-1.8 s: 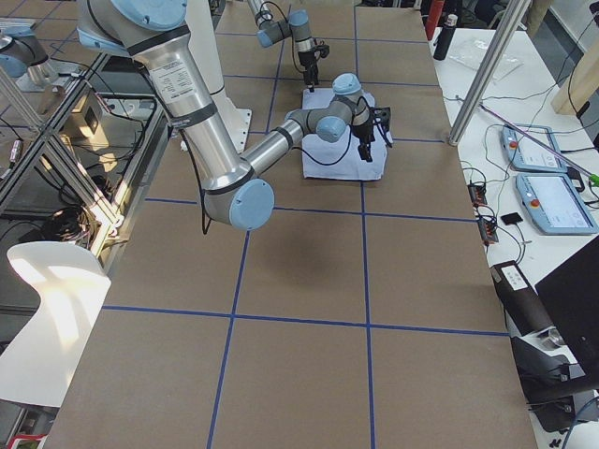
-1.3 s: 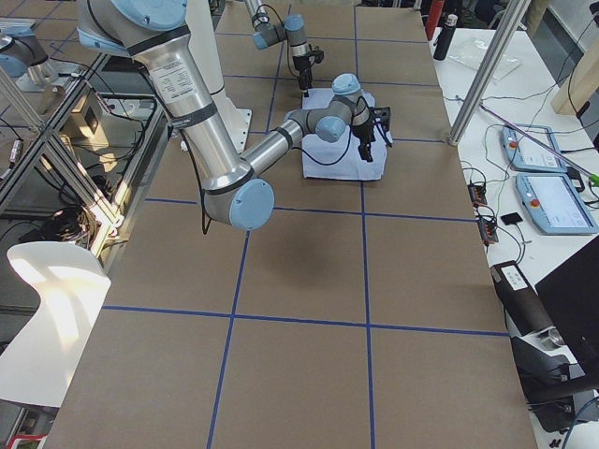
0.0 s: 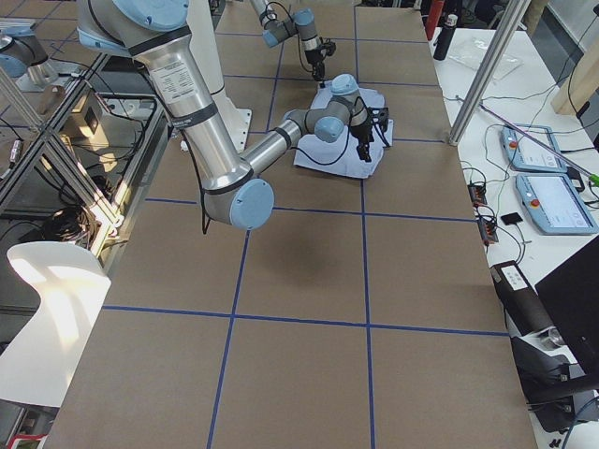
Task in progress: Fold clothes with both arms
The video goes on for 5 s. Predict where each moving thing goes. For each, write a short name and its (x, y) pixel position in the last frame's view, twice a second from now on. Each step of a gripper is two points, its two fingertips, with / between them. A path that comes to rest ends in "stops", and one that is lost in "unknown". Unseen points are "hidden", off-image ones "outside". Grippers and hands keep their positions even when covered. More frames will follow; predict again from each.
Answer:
light blue shirt: (344, 130) (354, 129) (364, 127) (372, 126) (372, 126) (372, 126) (372, 126) (371, 126) (369, 127) (367, 127) (362, 129)
robot's left gripper: (324, 89)/(324, 89) (365, 87)/(365, 87) (397, 95)/(397, 95) (398, 86)/(396, 92) (388, 78)/(384, 88) (386, 78)/(383, 88) (386, 78)/(382, 88) (386, 78)/(382, 88) (386, 78)/(382, 88) (373, 75)/(370, 82) (321, 78)/(318, 80)
robot's right gripper: (371, 143)/(369, 161) (371, 142)/(368, 160) (369, 140)/(367, 158) (361, 135)/(357, 153) (347, 142)/(339, 158) (336, 149)/(327, 163) (332, 155)/(324, 166) (329, 157)/(324, 163) (327, 156)/(327, 156) (309, 138)/(309, 139) (300, 135)/(300, 135)

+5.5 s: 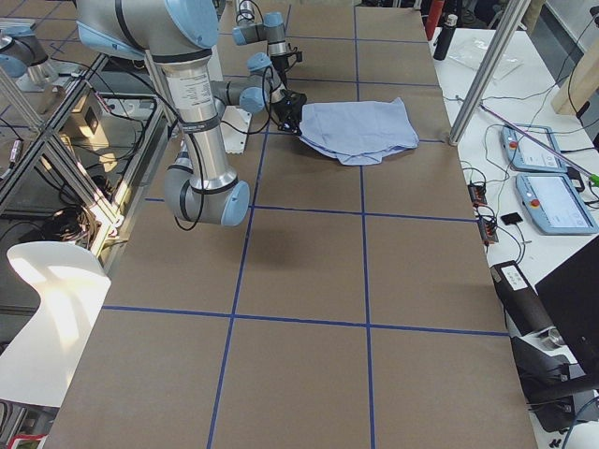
light blue shirt: (357, 130) (357, 130) (357, 130) (357, 130) (356, 130) (356, 130) (336, 131) (318, 130) (324, 132) (329, 133) (333, 132)
robot's left gripper: (286, 97)/(285, 100) (281, 109)/(282, 113) (284, 110)/(285, 113) (286, 110)/(288, 112) (286, 111)/(287, 112) (286, 109)/(286, 109) (276, 84)/(276, 84) (280, 72)/(280, 72) (318, 87)/(318, 87) (341, 91)/(342, 91) (351, 100)/(351, 100)
robot's right gripper: (300, 135)/(300, 136) (300, 135)/(300, 135) (300, 134)/(300, 135) (300, 134)/(300, 135) (300, 134)/(300, 135) (300, 135)/(299, 135) (281, 119)/(281, 120) (282, 116)/(282, 116) (313, 124)/(312, 124) (337, 130)/(337, 130) (351, 139)/(351, 140)

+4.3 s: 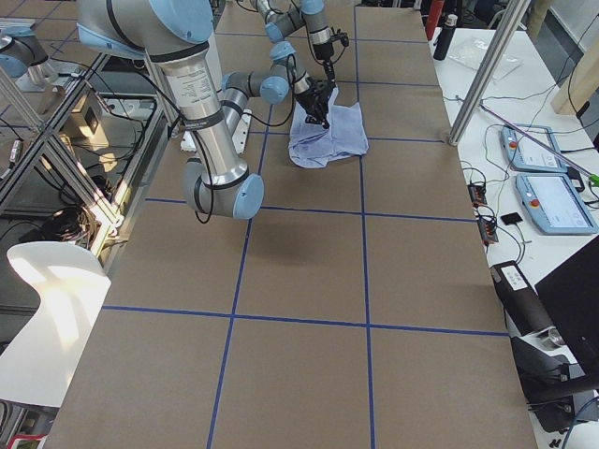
robot's left gripper: (332, 88)/(332, 88) (347, 96)/(347, 96) (354, 102)/(354, 102) (363, 85)/(362, 93) (364, 56)/(358, 65) (366, 22)/(356, 32) (360, 3)/(351, 14) outside outside outside outside
robot's right gripper: (327, 128)/(327, 128) (345, 133)/(345, 134) (355, 143)/(355, 144) (366, 137)/(361, 149) (367, 149)/(367, 167) (356, 209)/(364, 232) (305, 274)/(310, 306) (278, 286)/(278, 320) (283, 277)/(284, 311) (282, 279)/(284, 313) (277, 287)/(277, 320)

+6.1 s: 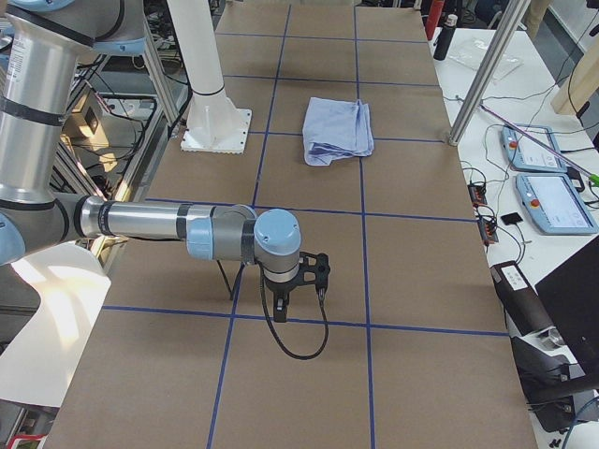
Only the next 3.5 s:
robot's right gripper: (285, 282)/(283, 315) (286, 280)/(284, 313) (287, 277)/(285, 310) (291, 269)/(292, 301) stops

